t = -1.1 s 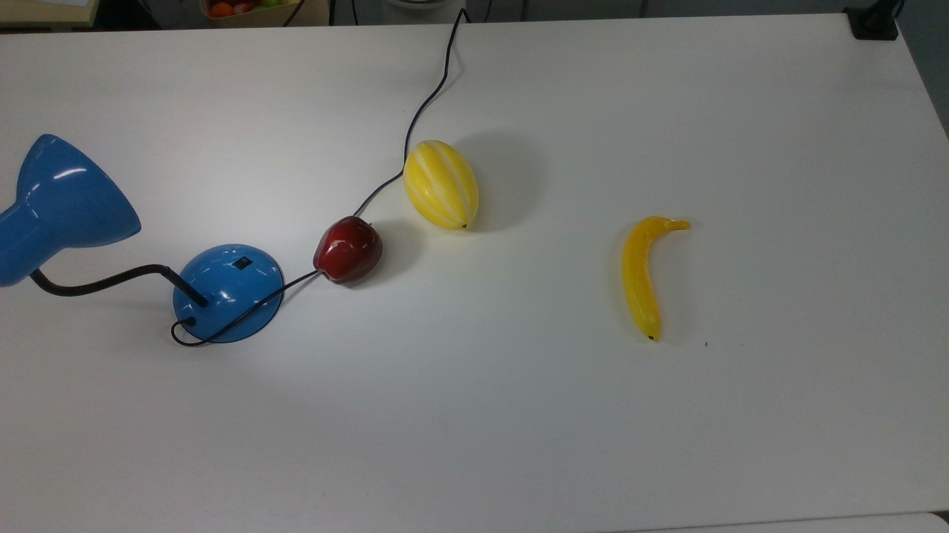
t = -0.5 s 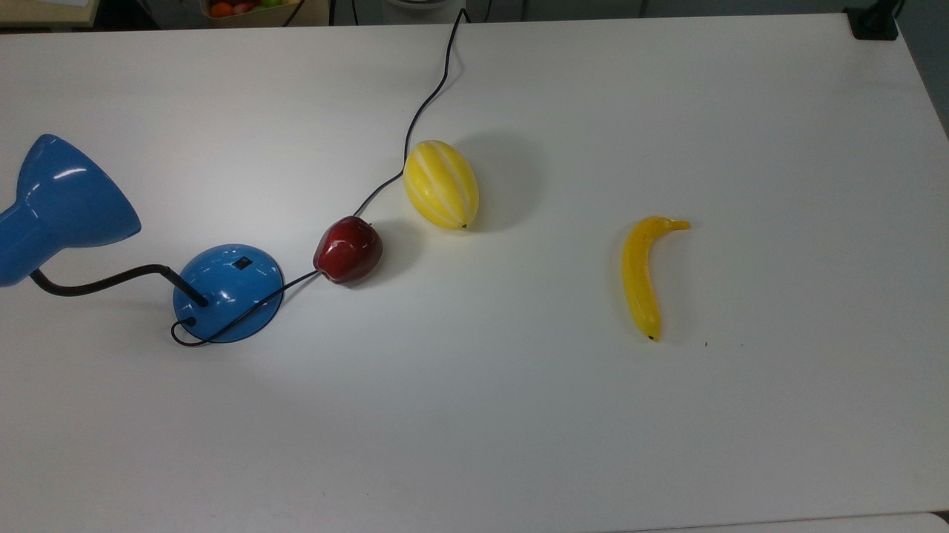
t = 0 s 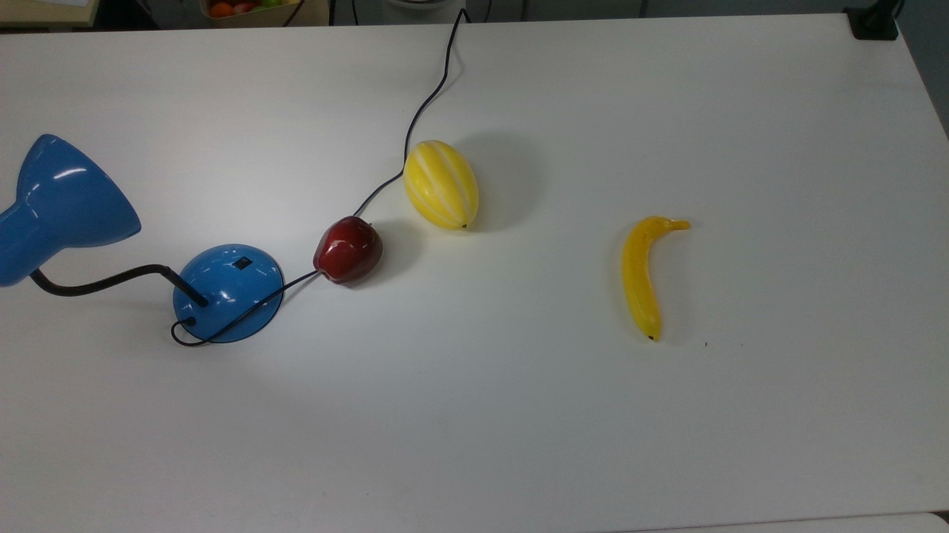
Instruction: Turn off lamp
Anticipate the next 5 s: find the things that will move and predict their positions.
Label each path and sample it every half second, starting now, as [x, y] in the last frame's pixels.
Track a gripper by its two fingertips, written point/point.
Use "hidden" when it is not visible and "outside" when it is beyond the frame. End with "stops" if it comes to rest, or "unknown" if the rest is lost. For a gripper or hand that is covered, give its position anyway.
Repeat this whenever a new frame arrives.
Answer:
gripper: outside outside [267, 48]/[267, 48] [234, 145]/[234, 145] [222, 209]/[222, 209] [224, 236]/[224, 237] [232, 259]/[233, 259] [240, 262]/[241, 263] [243, 263]/[244, 263] [248, 260]/[248, 261] [257, 255]/[257, 255]

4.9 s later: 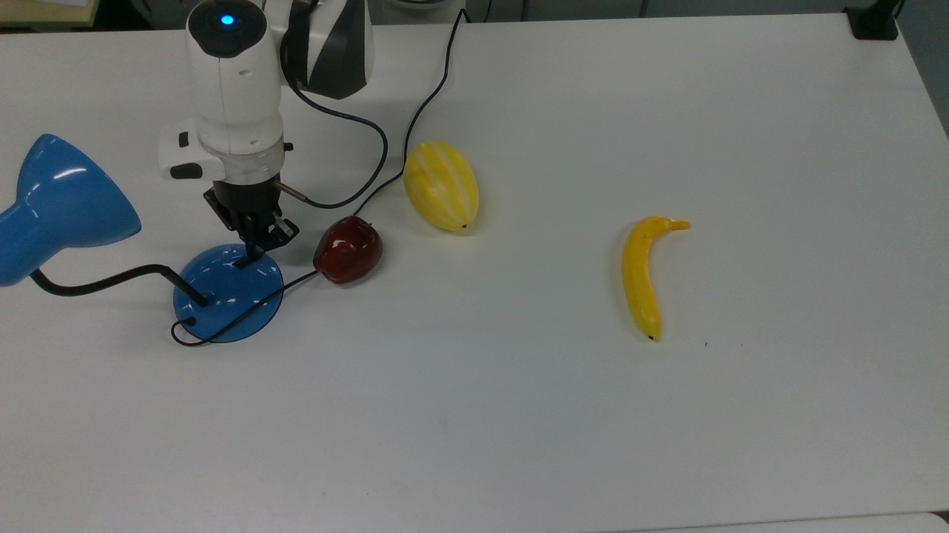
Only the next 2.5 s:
gripper: [257, 255]/[257, 255] [257, 254]/[257, 254] [247, 201]/[257, 206] [309, 76]/[363, 92] [340, 11]/[415, 19] outside

